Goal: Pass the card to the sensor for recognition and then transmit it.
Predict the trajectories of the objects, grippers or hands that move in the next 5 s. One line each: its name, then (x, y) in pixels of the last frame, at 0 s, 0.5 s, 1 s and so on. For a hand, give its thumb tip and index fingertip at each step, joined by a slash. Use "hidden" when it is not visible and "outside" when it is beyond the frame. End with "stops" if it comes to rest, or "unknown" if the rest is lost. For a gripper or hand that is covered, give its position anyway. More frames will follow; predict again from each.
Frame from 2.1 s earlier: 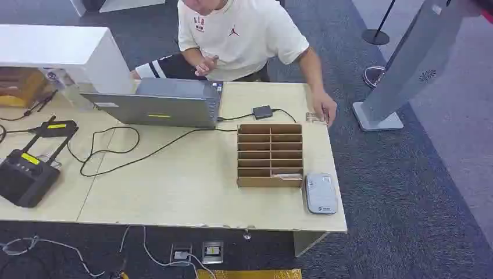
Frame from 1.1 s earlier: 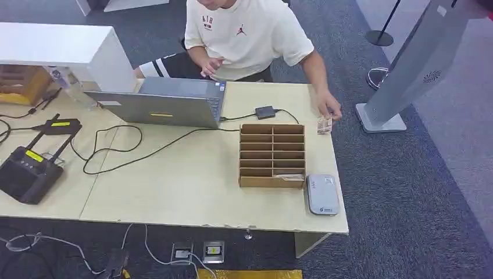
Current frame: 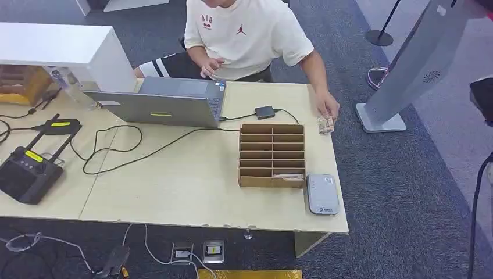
beige printed card: (326, 124) (326, 123) (326, 121) (329, 117) (342, 109) (361, 103) (380, 97) (393, 90) (402, 82) (403, 90) (394, 130)
right robot hand: outside outside (407, 118)/(435, 62) (403, 121)/(430, 65) (408, 118)/(438, 62) (407, 114)/(440, 59) (407, 110)/(442, 55) (407, 102)/(432, 62) (408, 92)/(414, 76) (405, 94)/(407, 85) (396, 133)/(398, 126)
human hand on the right: (325, 116)/(333, 121) (327, 115)/(334, 120) (328, 115)/(334, 120) (330, 111)/(335, 116) (342, 103)/(348, 104) (360, 97)/(368, 99) (379, 92)/(388, 94) (386, 87)/(397, 87) (387, 82)/(398, 79) (293, 115)/(298, 121) (285, 121)/(291, 123)
human hand on the left: (224, 61)/(215, 72) (191, 62)/(178, 62) (169, 70)/(156, 66) (187, 82)/(180, 86) (192, 82)/(186, 86) (208, 81)/(201, 86) (223, 80)/(216, 86) (229, 79)/(222, 86) (228, 79)/(221, 86) (226, 79)/(218, 86) (217, 81)/(211, 87)

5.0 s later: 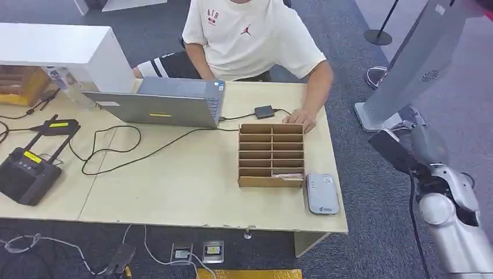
beige printed card: (394, 130) (375, 149) (353, 156) (334, 162) (327, 165) (323, 170) (322, 173) (332, 155) (349, 123) (356, 96) (318, 95)
right robot hand: (396, 133)/(398, 126) (377, 152)/(378, 145) (355, 158)/(356, 152) (336, 164)/(337, 158) (329, 167)/(330, 161) (324, 172)/(325, 166) (324, 175)/(324, 169) (334, 157)/(334, 151) (350, 126)/(349, 119) (358, 100)/(356, 91) (341, 105)/(346, 83)
human hand on the right: (285, 121)/(291, 123) (285, 121)/(291, 123) (285, 121)/(291, 124) (285, 121)/(291, 124) (285, 121)/(291, 124) (285, 121)/(291, 124) (285, 121)/(291, 124) (287, 119)/(295, 125) (292, 117)/(302, 127) (340, 90)/(344, 99) (317, 88)/(319, 96)

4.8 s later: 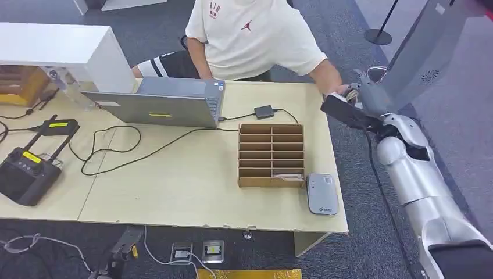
beige printed card: (349, 95) (271, 95) (247, 99) stops
right robot hand: (350, 100)/(349, 89) (327, 111)/(341, 75) (322, 113)/(342, 67) (315, 142)/(335, 90) (316, 169)/(329, 114) (309, 184)/(315, 135) (305, 190)/(308, 146) (304, 191)/(306, 145) (301, 193)/(301, 146) (297, 194)/(297, 149) (294, 194)/(293, 150)
human hand on the right: (347, 88)/(349, 96) (273, 89)/(273, 96) (251, 92)/(253, 99) (249, 93)/(252, 101) (249, 93)/(251, 101) (248, 93)/(251, 100) (248, 91)/(250, 98) (246, 87)/(248, 96) stops
human hand on the left: (216, 81)/(210, 87) (218, 80)/(212, 87) (220, 81)/(214, 88) (223, 81)/(217, 88) (228, 80)/(221, 87) (229, 79)/(222, 87) (231, 79)/(224, 87) (234, 79)/(226, 87) (232, 79)/(224, 87) stops

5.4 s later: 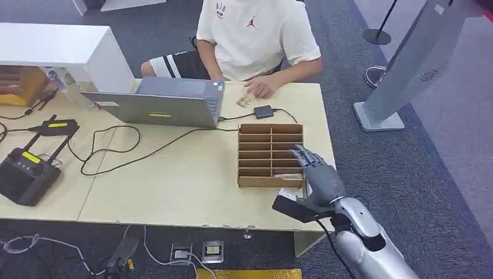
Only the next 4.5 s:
pale pink card: (287, 176) (287, 176) (287, 176) (287, 176) (287, 176) (287, 177) (293, 158) (317, 106) (318, 92) (304, 116)
right robot hand: (291, 193)/(290, 150) (290, 192)/(290, 151) (288, 190)/(290, 151) (286, 187)/(287, 152) (286, 182)/(287, 164) (288, 180)/(287, 171) (299, 157)/(296, 151) (326, 101)/(321, 95) (326, 88)/(322, 83) (327, 96)/(336, 60)
human hand on the right: (245, 85)/(246, 94) (245, 85)/(246, 94) (245, 85)/(246, 95) (245, 85)/(246, 95) (245, 85)/(246, 95) (247, 81)/(247, 91) (276, 92)/(276, 101) (310, 87)/(324, 85) (318, 90)/(332, 91) (308, 109)/(312, 116)

